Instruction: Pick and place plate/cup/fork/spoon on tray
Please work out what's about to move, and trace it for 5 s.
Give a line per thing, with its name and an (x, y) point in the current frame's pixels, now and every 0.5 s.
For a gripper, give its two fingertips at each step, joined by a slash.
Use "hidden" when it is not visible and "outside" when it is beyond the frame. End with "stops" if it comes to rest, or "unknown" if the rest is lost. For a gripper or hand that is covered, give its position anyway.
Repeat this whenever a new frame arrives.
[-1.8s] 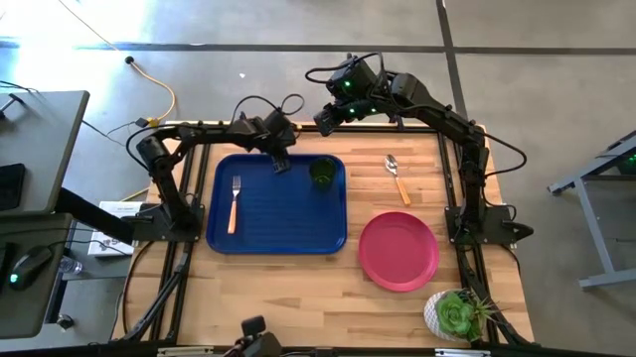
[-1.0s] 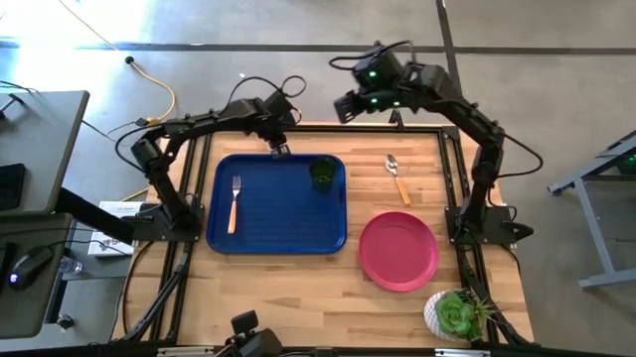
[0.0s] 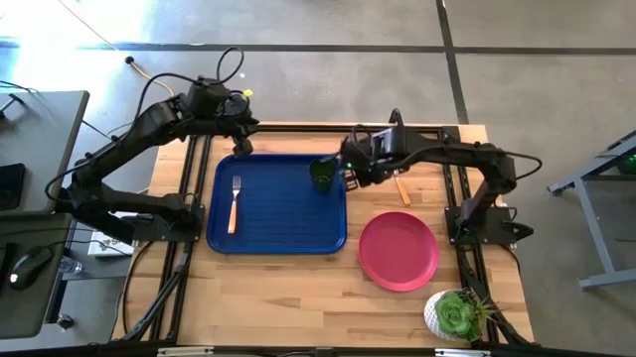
blue tray: (277, 203) (277, 203) (277, 203) (277, 203) (277, 203) (277, 203) (279, 203) (283, 201) (294, 192) (305, 184) (313, 177)
fork with wooden handle: (234, 204) (234, 204) (234, 204) (234, 204) (234, 204) (234, 204) (235, 204) (239, 202) (250, 193) (262, 184) (272, 176)
dark green cup: (322, 174) (322, 174) (322, 174) (322, 174) (322, 174) (322, 174) (323, 173) (327, 170) (338, 162) (349, 155) (358, 148)
robot's right gripper: (364, 179)/(369, 177) (355, 189)/(360, 189) (349, 191)/(355, 190) (339, 183)/(347, 182) (339, 200)/(347, 199) (342, 203)/(350, 201) (342, 203)/(347, 203) (346, 198)/(349, 198) (353, 188)/(356, 189) (363, 185)/(366, 186) (376, 178)/(379, 178)

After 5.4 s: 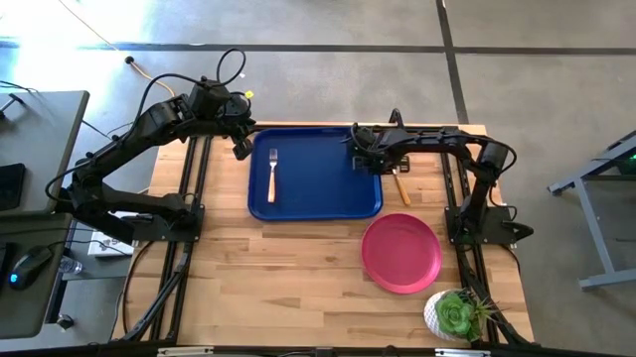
robot's right gripper: (376, 172)/(378, 172) (373, 174)/(377, 174) (375, 175)/(380, 175) (373, 172)/(380, 172) (371, 174)/(379, 172) (353, 198)/(361, 195) (359, 242)/(368, 238) (361, 263)/(371, 259) (360, 271)/(370, 266) (363, 271)/(371, 266) (369, 273)/(373, 271)

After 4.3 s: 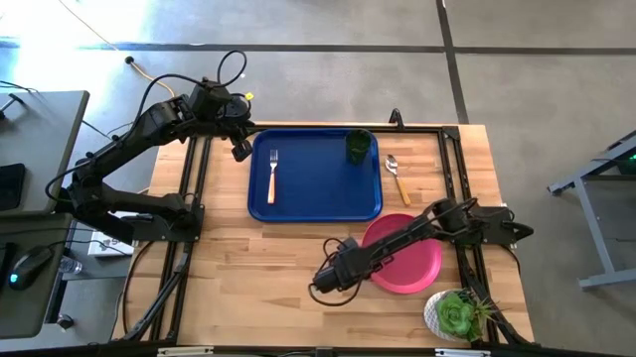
pink plate: (401, 253) (398, 252) (394, 250) (391, 249) (368, 233) (338, 210) (319, 192) (314, 183) (315, 179) (318, 181) (321, 182)
robot's left gripper: (254, 125)/(256, 130) (254, 125)/(256, 130) (254, 125)/(256, 130) (254, 125)/(256, 130) (250, 130)/(253, 135) (241, 140)/(244, 145) stops
robot's right gripper: (362, 270)/(371, 265) (368, 274)/(375, 270) (373, 271)/(374, 271) (361, 266)/(361, 266) (346, 252)/(346, 252) (324, 236)/(324, 236) (318, 220)/(318, 220) (322, 214)/(322, 214) stops

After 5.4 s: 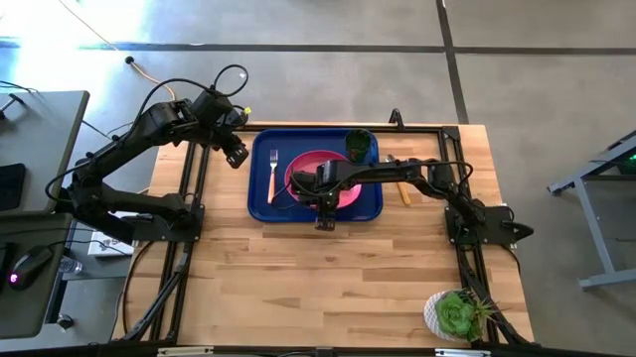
robot's right gripper: (324, 213)/(324, 212) (323, 213)/(324, 211) (321, 213)/(322, 209) (319, 214)/(320, 210) (338, 213)/(339, 209) (348, 178)/(350, 174) (334, 139)/(337, 137) (340, 151)/(343, 149) (344, 159)/(347, 158) stops

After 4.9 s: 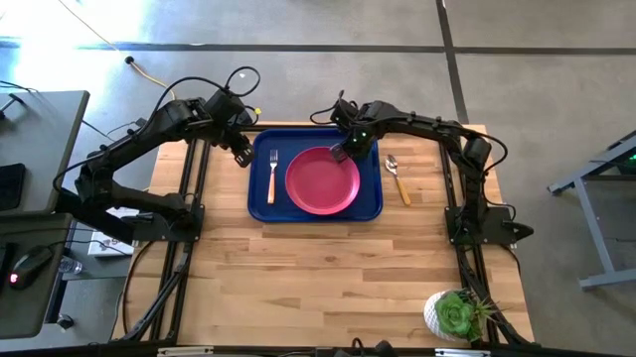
robot's right gripper: (347, 155)/(350, 153) (339, 158)/(342, 156) (352, 199)/(355, 197) (374, 214)/(377, 211) (389, 201)/(393, 200) (398, 188)/(405, 185) (400, 189)/(407, 186) (398, 191)/(405, 188) (400, 191)/(401, 190) (401, 189)/(403, 188) (396, 191)/(398, 191)

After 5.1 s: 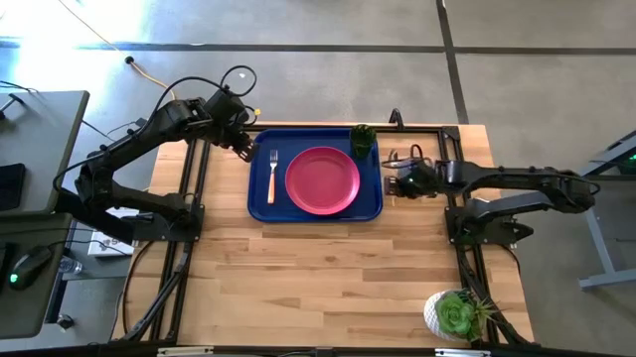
spoon with wooden handle: (394, 177) (377, 174) (355, 182) (339, 204) (341, 224) (343, 243) (345, 255) (345, 255) (345, 256) (345, 256) hidden
robot's right gripper: (392, 190)/(393, 190) (374, 180)/(375, 180) (354, 192)/(355, 192) (335, 233)/(337, 233) (337, 262)/(339, 262) (343, 270)/(345, 270) (345, 272)/(347, 272) (345, 274)/(349, 274) (343, 275)/(350, 275) (342, 273)/(350, 272) (347, 244)/(354, 243)

